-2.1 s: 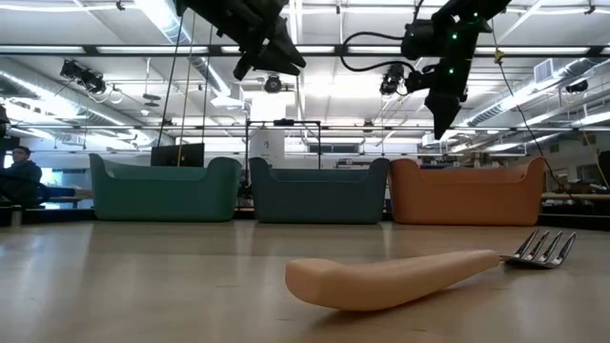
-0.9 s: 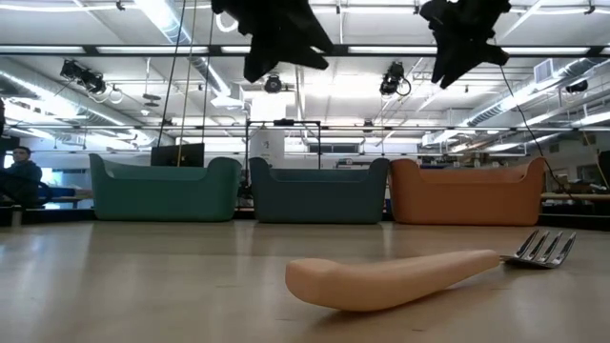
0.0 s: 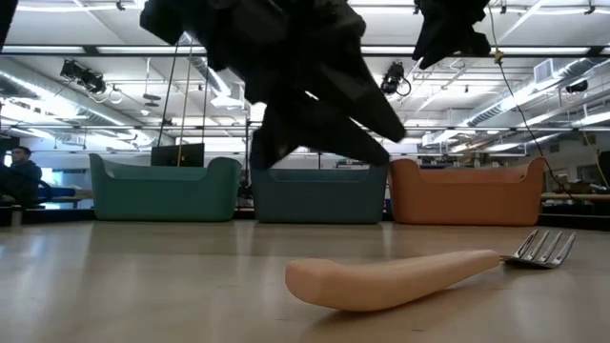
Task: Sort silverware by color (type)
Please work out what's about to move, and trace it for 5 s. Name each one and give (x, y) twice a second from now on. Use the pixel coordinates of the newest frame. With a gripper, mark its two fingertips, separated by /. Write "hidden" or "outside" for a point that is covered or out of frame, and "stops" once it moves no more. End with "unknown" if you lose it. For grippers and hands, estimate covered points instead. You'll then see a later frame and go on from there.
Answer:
fork with peach handle: (419, 273) (419, 273) (419, 273) (419, 273) (419, 273) (419, 273) (417, 271) (421, 231) (408, 104) (388, 19) (411, 178)
robot's left gripper: (384, 155)/(400, 132) (393, 149)/(412, 116) (338, 58)/(347, 15) (305, 48)/(312, 10) (305, 51)/(312, 15) (294, 62)/(302, 28) (300, 67)/(308, 35) (290, 103)/(299, 79) (311, 116)/(320, 97) (348, 104)/(354, 87) (352, 82)/(354, 66)
robot's right gripper: (414, 60)/(421, 68) (418, 36)/(424, 49) outside/(450, 22) (486, 92)/(454, 111) (485, 203)/(446, 207) (504, 236)/(460, 232) (511, 275)/(472, 266) (480, 277)/(477, 277) (474, 157)/(472, 159) outside (409, 15)/(409, 15)

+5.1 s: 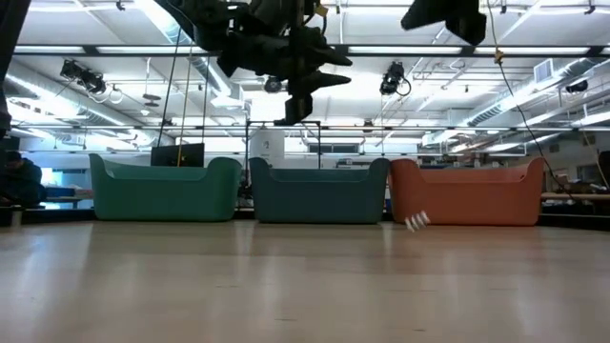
fork with peach handle: (417, 222) (417, 223) (417, 224) (417, 225) (418, 226) (442, 227) (451, 218) (399, 121) (347, 45) (347, 52) (340, 67)
robot's left gripper: (350, 80)/(351, 64) (324, 47)/(323, 31) (292, 34)/(289, 21) (286, 45)/(284, 31) (286, 45)/(283, 32) (285, 47)/(283, 35) (279, 57)/(278, 46) (280, 58)/(279, 46) (308, 36)/(310, 24) (325, 47)/(329, 35) (329, 50)/(333, 38)
robot's right gripper: (405, 25)/(406, 26) (391, 129)/(399, 135) (414, 203)/(431, 206) (406, 212)/(424, 215) (415, 223)/(432, 225) (439, 233)/(455, 234) (457, 230)/(461, 231) (405, 120)/(407, 122) (346, 52)/(347, 54) (347, 56)/(348, 58) (338, 70)/(339, 71)

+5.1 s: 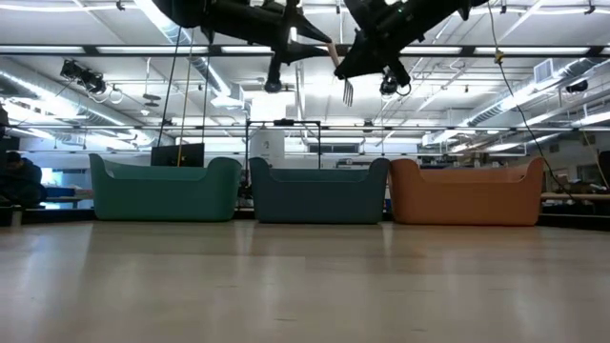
fork with peach handle: (338, 70) (332, 78) (303, 85) (207, 110) hidden hidden hidden hidden hidden hidden hidden
robot's left gripper: (327, 51)/(331, 40) (326, 55)/(328, 49) (320, 59)/(322, 55) (224, 82)/(226, 81) (181, 125)/(183, 125) (191, 115)/(195, 115) (180, 35)/(186, 30) (145, 18)/(151, 12) (145, 70)/(150, 61) (160, 87)/(162, 79) (165, 113)/(167, 106)
robot's right gripper: (337, 73)/(338, 75) (329, 82)/(331, 84) (327, 76)/(332, 83) (339, 45)/(345, 55) (340, 47)/(346, 57) (349, 24)/(353, 35) outside/(432, 1) outside/(457, 11) (452, 56)/(452, 68) (451, 79)/(450, 90) (451, 84)/(450, 94)

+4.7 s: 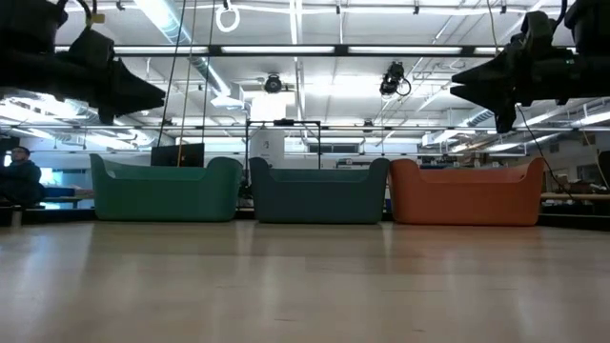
robot's left gripper: (164, 104)/(165, 96) (165, 117)/(166, 110) (164, 137)/(167, 131) (164, 138)/(168, 131) (164, 131)/(167, 123) (161, 106)/(163, 99) stops
robot's right gripper: (451, 80)/(450, 91) (451, 95)/(450, 104) (454, 124)/(455, 132) (456, 129)/(457, 138) (456, 122)/(457, 131) (457, 105)/(457, 115) (461, 90)/(460, 101) stops

